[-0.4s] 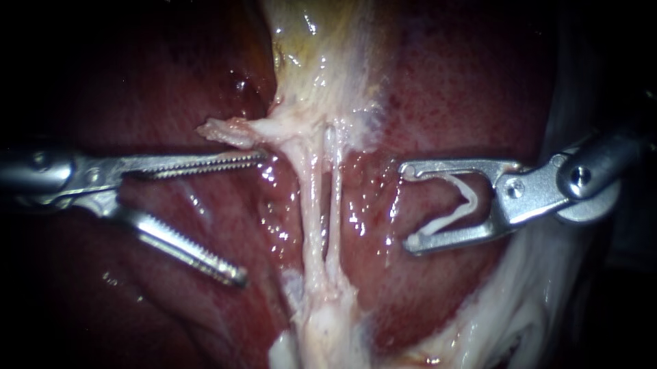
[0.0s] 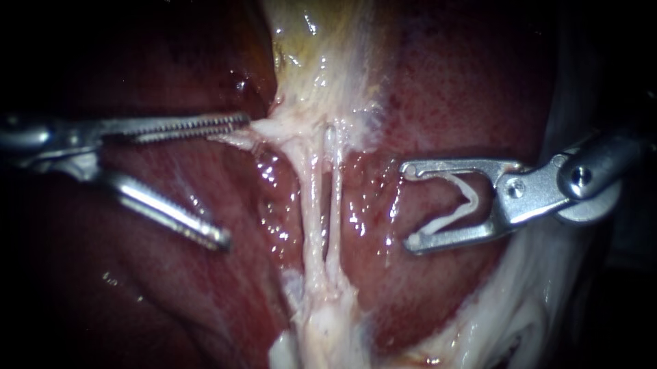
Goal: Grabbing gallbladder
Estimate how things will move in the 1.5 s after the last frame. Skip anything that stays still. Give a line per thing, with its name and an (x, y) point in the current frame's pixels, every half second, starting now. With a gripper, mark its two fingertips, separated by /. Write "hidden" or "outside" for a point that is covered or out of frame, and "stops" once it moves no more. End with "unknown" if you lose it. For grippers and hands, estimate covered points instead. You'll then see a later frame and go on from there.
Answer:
yellowish gallbladder: (315, 62) (315, 62) (312, 57) (293, 45)
left gripper: (249, 120)/(227, 243) (256, 83)/(244, 174) (249, 114)/(255, 129) (208, 81)/(214, 97)

